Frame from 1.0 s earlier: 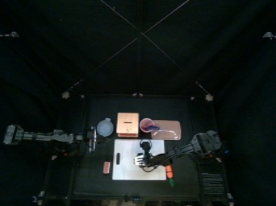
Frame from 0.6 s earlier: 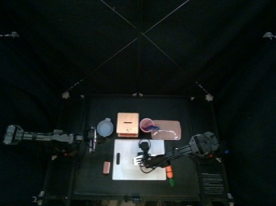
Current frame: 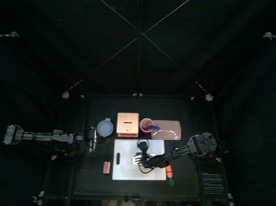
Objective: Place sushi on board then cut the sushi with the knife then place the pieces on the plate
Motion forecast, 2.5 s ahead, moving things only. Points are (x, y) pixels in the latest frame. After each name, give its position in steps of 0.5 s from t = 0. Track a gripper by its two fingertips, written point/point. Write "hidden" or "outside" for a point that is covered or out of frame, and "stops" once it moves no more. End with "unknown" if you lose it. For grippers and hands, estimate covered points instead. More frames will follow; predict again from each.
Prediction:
robot's right gripper: (134, 159)/(143, 157) (134, 153)/(142, 149) (138, 139)/(144, 132) (147, 131)/(150, 122) (149, 127)/(150, 118) (148, 127)/(149, 118)

